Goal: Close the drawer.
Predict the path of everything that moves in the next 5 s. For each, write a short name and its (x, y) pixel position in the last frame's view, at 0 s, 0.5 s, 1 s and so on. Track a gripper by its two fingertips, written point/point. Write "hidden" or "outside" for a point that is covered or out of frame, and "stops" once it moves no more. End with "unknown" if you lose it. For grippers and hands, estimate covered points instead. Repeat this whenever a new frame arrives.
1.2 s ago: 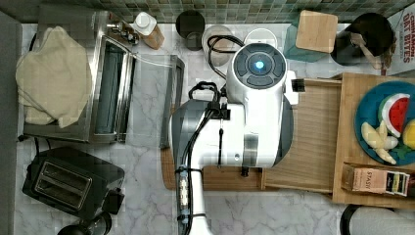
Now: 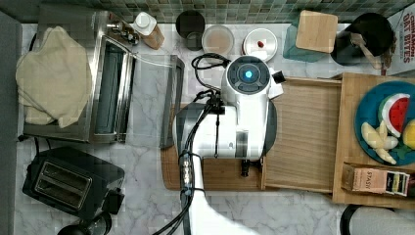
wooden drawer: (303, 134) (303, 134) (303, 134) (305, 135) (320, 136) (347, 137) (360, 138) stops
gripper: (239, 110)/(234, 108) (237, 113)/(232, 111) (239, 123)/(234, 121) (246, 121)/(242, 120) (257, 122)/(252, 121) (289, 125)/(284, 126) (316, 128)/(311, 128) stops

